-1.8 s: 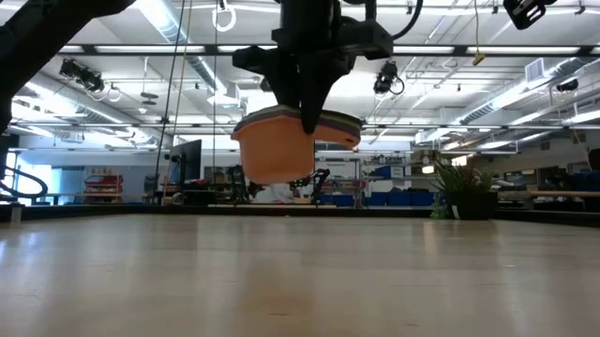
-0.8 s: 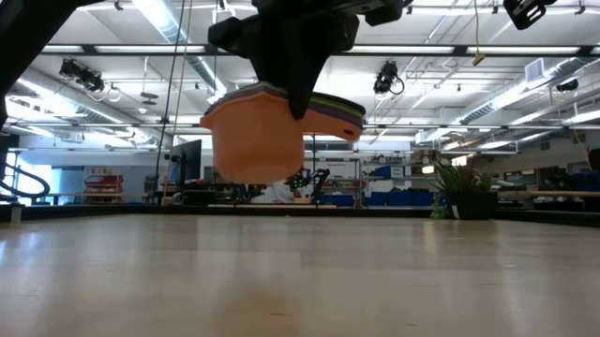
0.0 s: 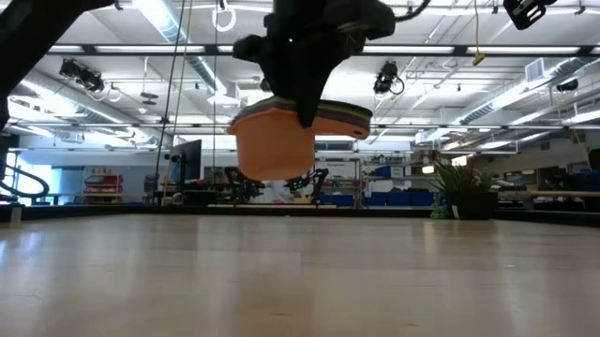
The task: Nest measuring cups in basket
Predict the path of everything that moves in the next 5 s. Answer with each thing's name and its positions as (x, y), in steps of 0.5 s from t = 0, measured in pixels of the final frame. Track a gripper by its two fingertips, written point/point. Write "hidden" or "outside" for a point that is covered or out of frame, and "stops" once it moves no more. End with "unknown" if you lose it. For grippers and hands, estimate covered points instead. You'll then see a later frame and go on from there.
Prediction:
stack of nested measuring cups, orange outermost: (287, 135) (294, 139) (300, 142) (296, 109) (290, 66) (280, 30) (272, 13) (219, 21) (102, 26) (24, 11) hidden
robot's left gripper: (289, 125)/(301, 125) (297, 133)/(301, 133) (301, 134)/(305, 134) (296, 99)/(302, 98) (289, 51)/(296, 47) (281, 22)/(287, 15) outside (226, 5)/outside (118, 13)/(127, 6) outside outside

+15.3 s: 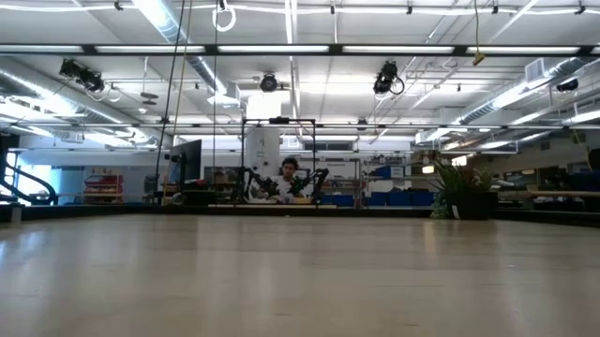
robot's left gripper: outside outside outside outside outside outside outside outside (79, 9)/outside (82, 46)/(35, 21) (80, 49)/(31, 25)
robot's right gripper: outside outside outside outside outside outside outside (483, 19)/(482, 21) (478, 62)/(476, 63) (476, 78)/(475, 80) (478, 90)/(476, 91)

